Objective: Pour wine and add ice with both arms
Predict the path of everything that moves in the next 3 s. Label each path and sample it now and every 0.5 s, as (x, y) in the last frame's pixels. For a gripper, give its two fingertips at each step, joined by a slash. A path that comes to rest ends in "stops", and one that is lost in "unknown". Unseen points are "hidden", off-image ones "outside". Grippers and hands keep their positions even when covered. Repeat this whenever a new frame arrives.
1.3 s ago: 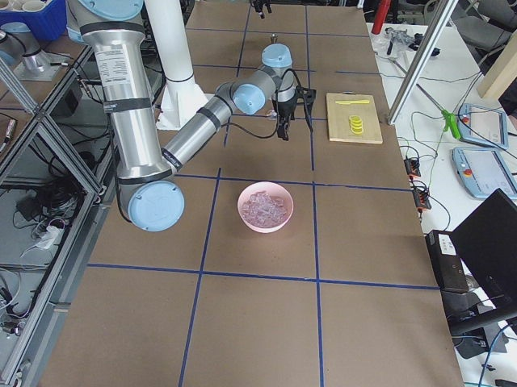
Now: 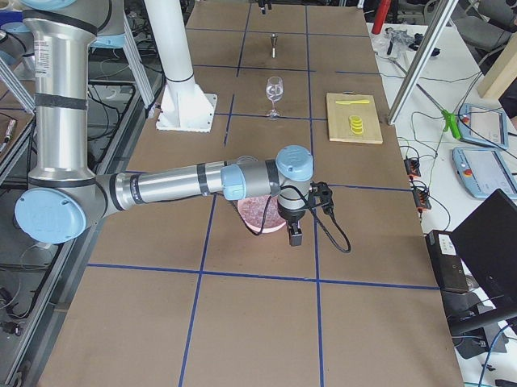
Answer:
robot's left gripper: (267, 11)/(262, 15) (268, 6)/(263, 12) (269, 4)/(264, 8) outside outside outside outside/(267, 4)
robot's right gripper: (287, 216)/(293, 242) (288, 215)/(294, 241) (287, 218)/(293, 243) (286, 218)/(293, 243) (284, 223)/(290, 248) (281, 222)/(289, 246) (273, 224)/(281, 249)

